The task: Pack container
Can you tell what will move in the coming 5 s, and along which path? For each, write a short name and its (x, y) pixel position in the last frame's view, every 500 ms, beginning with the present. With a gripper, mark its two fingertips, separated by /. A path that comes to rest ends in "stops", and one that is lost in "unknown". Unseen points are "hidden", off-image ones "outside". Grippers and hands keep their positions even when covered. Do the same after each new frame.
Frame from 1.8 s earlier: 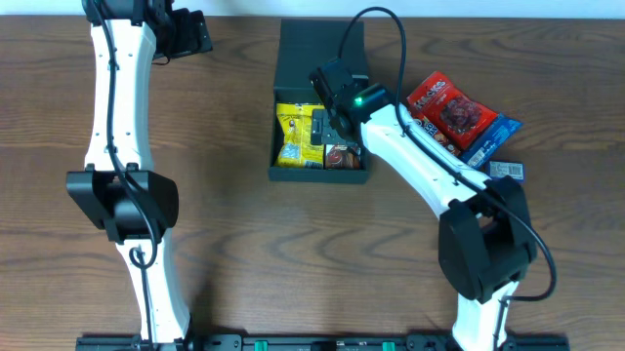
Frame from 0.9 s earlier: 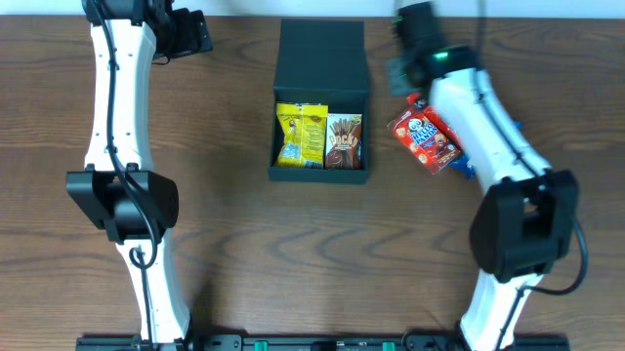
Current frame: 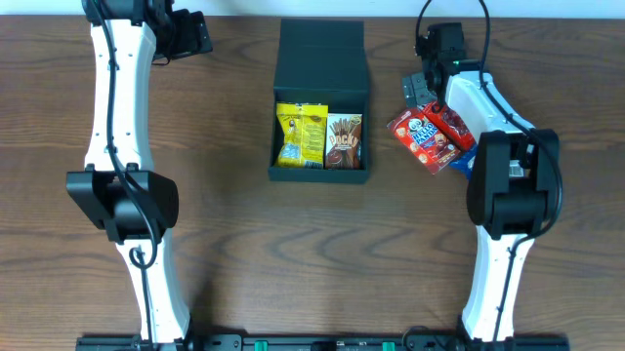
red Hacks candy bag: (453, 112) (455, 116) (456, 114) (442, 83) (411, 58) (411, 58) (411, 58) (411, 59) (412, 60) (406, 49) (342, 80)
robot's right gripper: (415, 91)/(457, 80) (427, 100)/(458, 92) (442, 99)/(442, 99) (445, 41)/(445, 41) outside (403, 41)/(447, 38) (393, 56)/(434, 54) (402, 65)/(418, 65) (410, 73)/(410, 73) (421, 20)/(421, 20) (339, 63)/(339, 63)

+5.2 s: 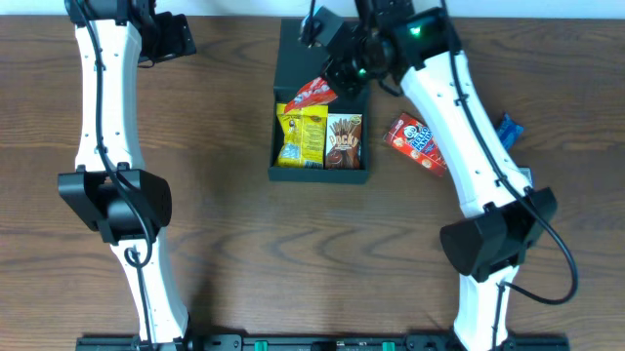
red Hacks candy bag: (316, 93) (300, 120) (296, 131) (299, 131) (301, 131) stops
robot's left gripper: (139, 60)/(185, 47) (139, 60)/(186, 48) (139, 60)/(185, 48) (188, 69)/(189, 68) (265, 119)/(266, 119) (272, 125)/(273, 124) stops
robot's right gripper: (319, 76)/(319, 76) (296, 119)/(296, 119) (296, 153)/(320, 128) (325, 117)/(325, 117) (326, 138)/(326, 138) (311, 148)/(311, 148) (319, 131)/(319, 131) (331, 115)/(331, 115) (316, 121)/(316, 121) (341, 78)/(344, 77) (410, 113)/(446, 88)

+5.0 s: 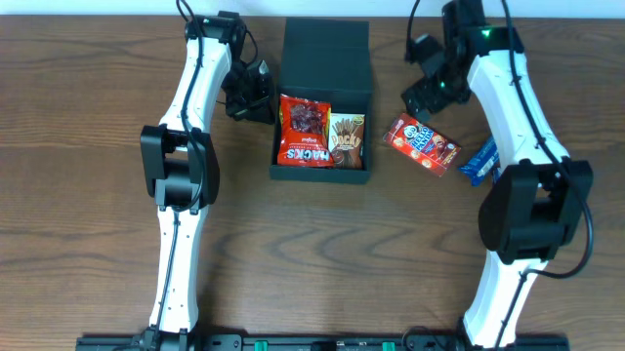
red Hello Panda box: (422, 143) (423, 143) (423, 143) (424, 139) (421, 120) (377, 97) (348, 105) (345, 121) (347, 129) stops
robot's left gripper: (275, 121)/(276, 121) (275, 121)/(276, 120) (275, 121)/(276, 120) (275, 121)/(276, 120) (273, 120)/(273, 120) (248, 118)/(249, 118) (234, 82)/(235, 82) (222, 65)/(222, 65) stops
robot's right gripper: (410, 113)/(446, 88) (411, 152)/(440, 126) (407, 151)/(435, 124) (411, 148)/(430, 130) (406, 118)/(430, 106) (361, 90)/(383, 81) (331, 106)/(354, 106) (332, 123)/(353, 124) (323, 124)/(367, 125) (342, 94)/(342, 94) (343, 148)/(343, 148)

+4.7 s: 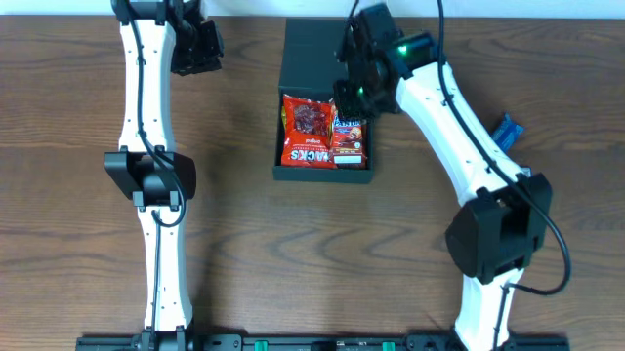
long blue snack packet: (491, 149) (491, 149) (491, 149) (491, 149) (491, 149) (491, 149) (491, 149) (491, 149) (491, 149) (489, 147) (485, 136)
robot's left gripper: (218, 65)/(218, 65) (217, 67)/(218, 66) (217, 67)/(218, 67) (217, 67)/(218, 67) (217, 67)/(218, 67) (217, 68)/(218, 68) (212, 68)/(222, 65) (197, 73)/(236, 60) (197, 69)/(236, 56) stops
robot's right gripper: (343, 117)/(343, 117) (350, 144)/(350, 144) (359, 138)/(359, 138) (363, 136)/(363, 136) (362, 136)/(362, 136) (471, 98)/(471, 98) (481, 148)/(514, 172) (487, 147)/(512, 169) (481, 138)/(503, 162) (477, 140)/(492, 157) (478, 130)/(490, 142)

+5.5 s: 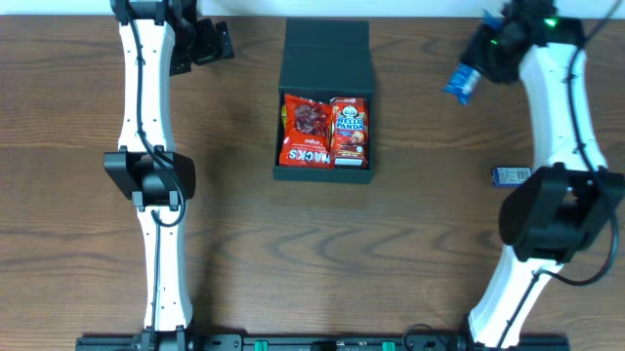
long blue snack packet: (476, 59) (340, 74) (302, 104) (297, 122) (295, 124) stops
robot's left gripper: (191, 67)/(231, 55) (158, 78)/(197, 62) stops
robot's right gripper: (454, 52)/(469, 61) (313, 84)/(330, 83) (292, 111)/(309, 111) (287, 124)/(304, 126) (274, 124)/(309, 129) (292, 96)/(304, 98) (278, 81)/(278, 81) (277, 99)/(277, 99) (292, 78)/(292, 78) (288, 85)/(288, 85) (294, 89)/(294, 89)

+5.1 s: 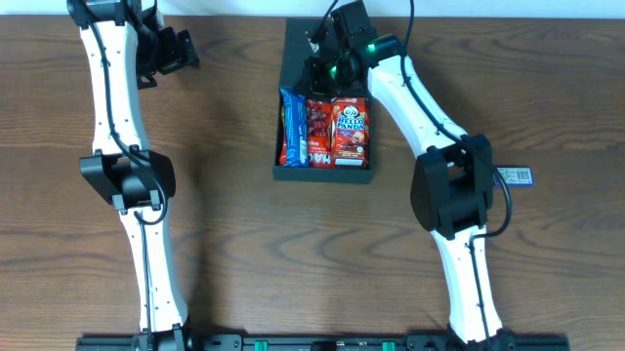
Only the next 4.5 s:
robot's left gripper: (158, 82)/(197, 66) (158, 82)/(197, 66) (158, 83)/(197, 66) (160, 83)/(199, 65) (171, 81)/(210, 65) (171, 81)/(210, 65) (171, 81)/(210, 65) (182, 80)/(221, 66) stops
robot's right gripper: (294, 91)/(294, 91) (295, 98)/(295, 98) (296, 89)/(296, 89) (318, 96)/(318, 96) (308, 138)/(308, 138) (299, 158)/(299, 158) (297, 157)/(297, 157) (286, 81)/(286, 81) (291, 93)/(291, 93) (289, 102)/(289, 102)

